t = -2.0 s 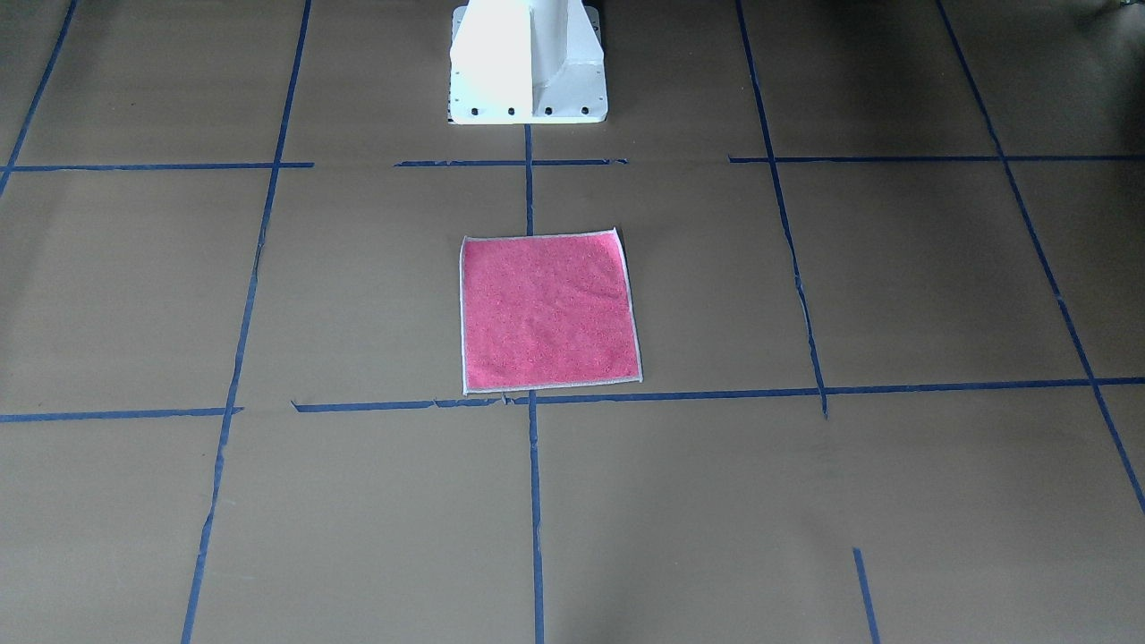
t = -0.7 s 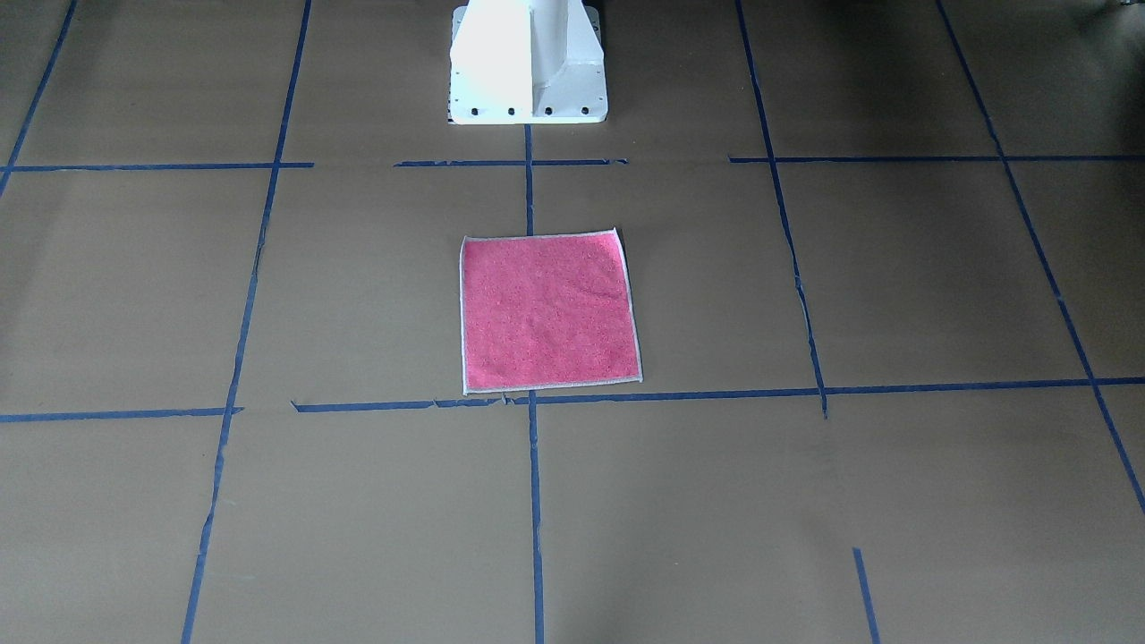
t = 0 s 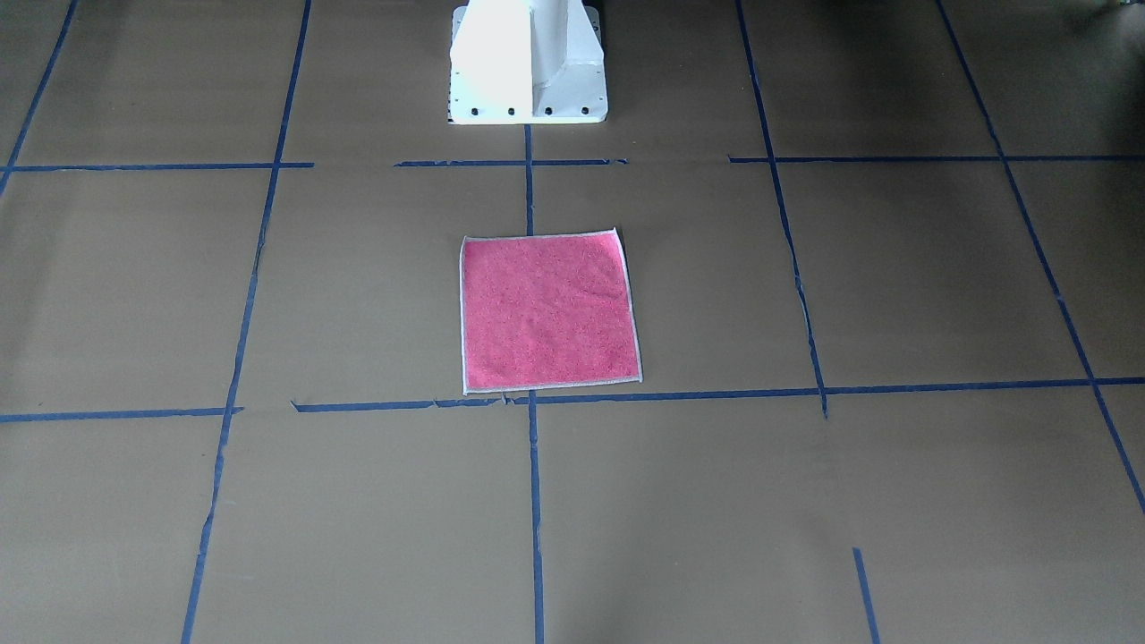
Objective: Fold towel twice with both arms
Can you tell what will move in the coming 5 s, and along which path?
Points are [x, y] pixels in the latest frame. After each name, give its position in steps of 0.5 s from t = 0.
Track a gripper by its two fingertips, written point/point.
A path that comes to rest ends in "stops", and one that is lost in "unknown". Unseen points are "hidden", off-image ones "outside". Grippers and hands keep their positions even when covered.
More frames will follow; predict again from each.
robot's left gripper: outside [1046, 273]/[983, 278] [814, 251]/[756, 269] [678, 222]/[626, 240] [636, 213]/[597, 227] [629, 233]/[597, 245] [627, 240]/[605, 249] [615, 244]/[614, 244] stops
robot's right gripper: outside outside outside [162, 335]/[92, 335] [247, 310]/[180, 313] [310, 295]/[245, 294] [341, 279]/[277, 278] [365, 269]/[303, 266] [433, 249]/[374, 244] [481, 252]/[428, 242] [479, 255]/[440, 247]

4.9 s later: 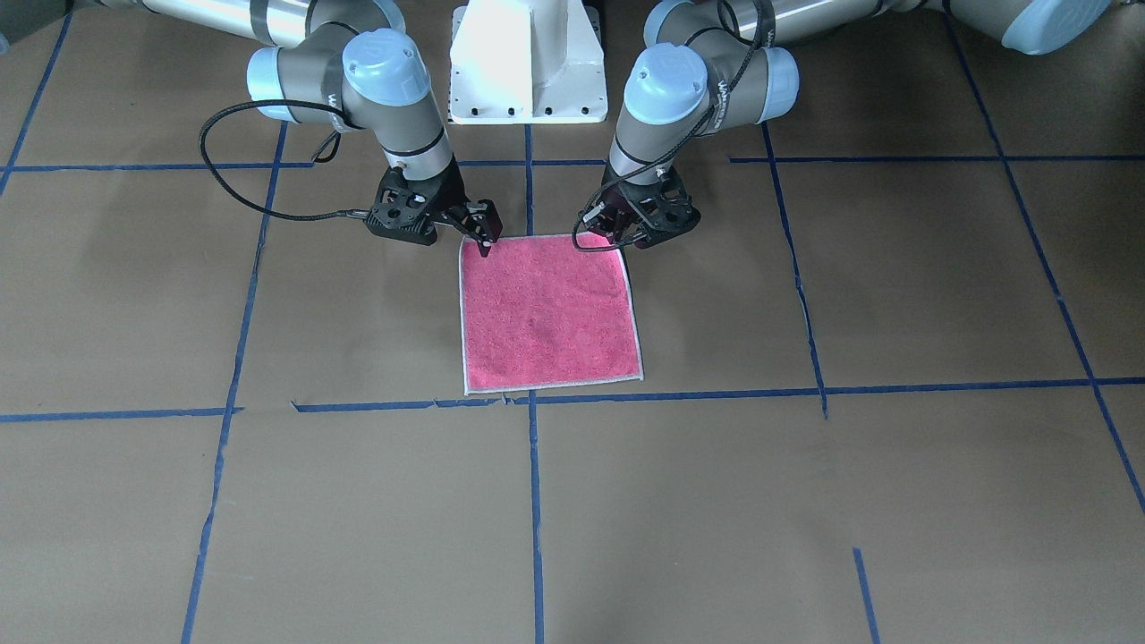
pink and grey towel: [547, 310] [547, 310] [547, 310] [548, 312] [548, 318] [549, 325] [550, 333] [550, 341] [551, 350] stops
robot's left gripper: [612, 241]/[612, 241] [612, 241]/[612, 241] [612, 241]/[612, 241] [614, 246]/[614, 246] [619, 260]/[619, 260] [628, 275]/[628, 275] [625, 308]/[625, 308] [637, 337]/[637, 337] [637, 347]/[625, 354] [671, 352]/[623, 382] [674, 353]/[624, 383]
robot's right gripper: [485, 253]/[435, 243] [468, 254]/[453, 251] [464, 251]/[463, 251] [464, 258]/[463, 258] [457, 278]/[457, 278] [458, 304]/[458, 304] [468, 335]/[468, 335] [459, 351]/[459, 351] [464, 365]/[464, 365] [466, 389]/[466, 389] [458, 411]/[448, 407]

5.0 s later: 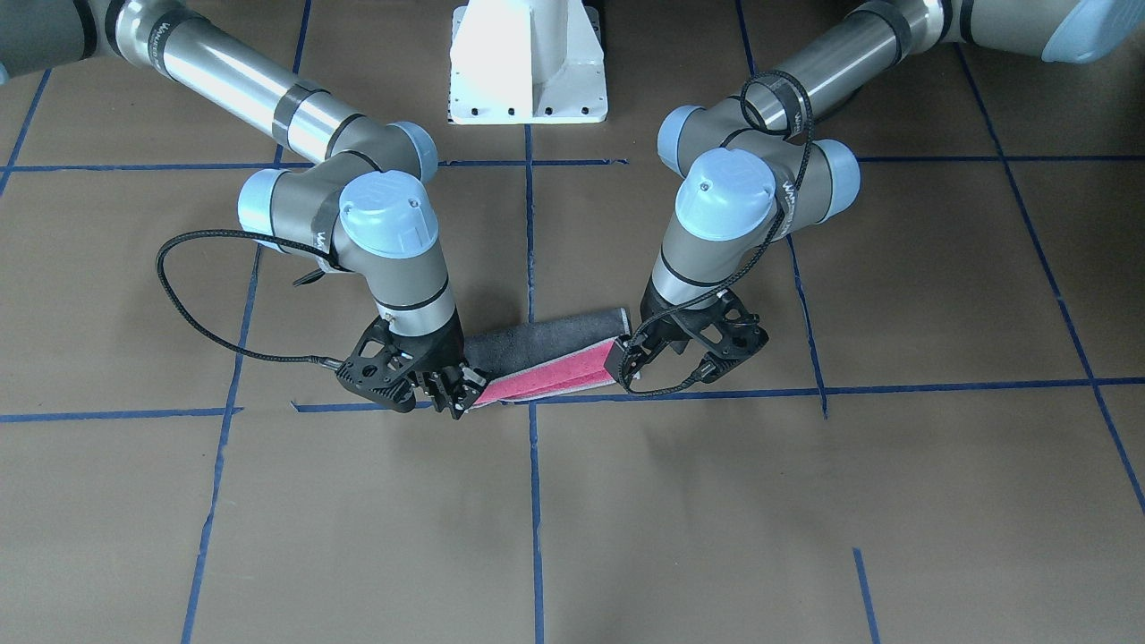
pink and grey towel: [546, 358] [544, 359] [544, 360] [544, 360] [544, 360] [545, 360] [545, 361] [544, 362] [539, 366] [507, 372] [490, 372]
robot's left gripper: [674, 353]/[624, 383] [670, 336]/[620, 364] [631, 287]/[593, 309] [621, 293]/[599, 307] [631, 307]/[610, 322] [630, 312]/[609, 327] [622, 314]/[605, 326] [617, 328]/[616, 328] [581, 323]/[580, 323] [503, 337]/[502, 337] [446, 353]/[446, 354]
robot's right gripper: [458, 414]/[445, 408] [447, 444]/[395, 422] [405, 460]/[342, 433] [354, 458]/[291, 432] [313, 452]/[250, 429] [301, 451]/[238, 428] [293, 451]/[230, 428] [283, 439]/[221, 417] [241, 423]/[180, 403] [183, 354]/[126, 340] [159, 338]/[101, 326]

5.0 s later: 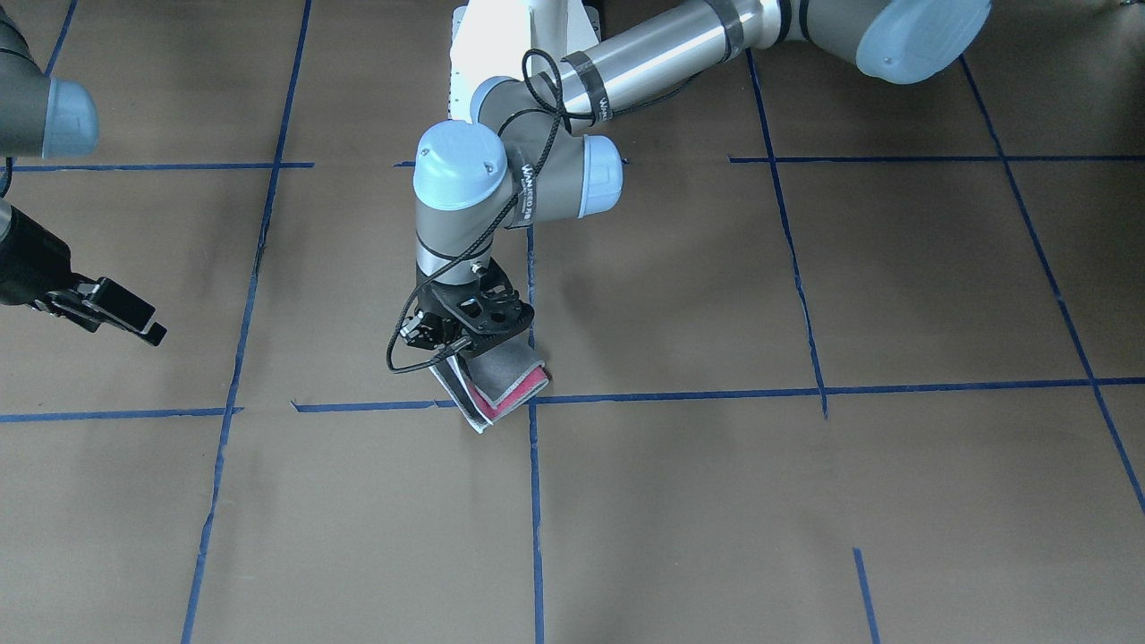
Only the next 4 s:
robot's left gripper: [444, 355]/[443, 355] [443, 353]/[408, 368] [485, 336]/[424, 362] [643, 288]/[582, 308] [848, 260]/[785, 272] [1066, 238]/[1000, 244] outside outside outside
robot's right gripper: [159, 338]/[100, 326] [153, 336]/[95, 324] [116, 331]/[52, 326] [21, 315]/outside outside outside outside outside outside

